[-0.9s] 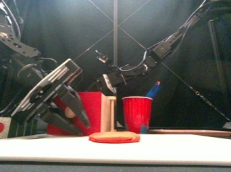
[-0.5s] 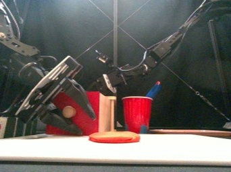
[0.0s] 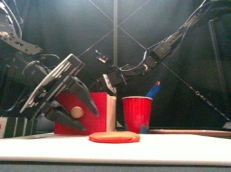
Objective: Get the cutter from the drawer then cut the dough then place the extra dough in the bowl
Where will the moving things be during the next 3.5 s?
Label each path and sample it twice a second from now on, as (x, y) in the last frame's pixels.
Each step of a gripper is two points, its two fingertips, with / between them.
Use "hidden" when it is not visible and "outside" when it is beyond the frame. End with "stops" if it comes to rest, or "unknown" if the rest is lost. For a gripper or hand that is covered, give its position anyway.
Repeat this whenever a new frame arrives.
round metal cutter with handle: hidden hidden hidden hidden hidden (112, 66) (171, 107) (184, 121)
left gripper: (98, 115)/(85, 130) (84, 72)/(79, 86) (73, 39)/(75, 50) (72, 39)/(74, 50) (71, 40)/(73, 49) (69, 44)/(69, 53) (86, 55)/(85, 62) (104, 68)/(102, 71)
right gripper: (82, 101)/(80, 99) (84, 92)/(82, 89) (86, 86)/(84, 84) (92, 96)/(88, 93) (99, 106)/(92, 103) (116, 58)/(114, 56) (171, 96)/(168, 94) (173, 101)/(168, 100)

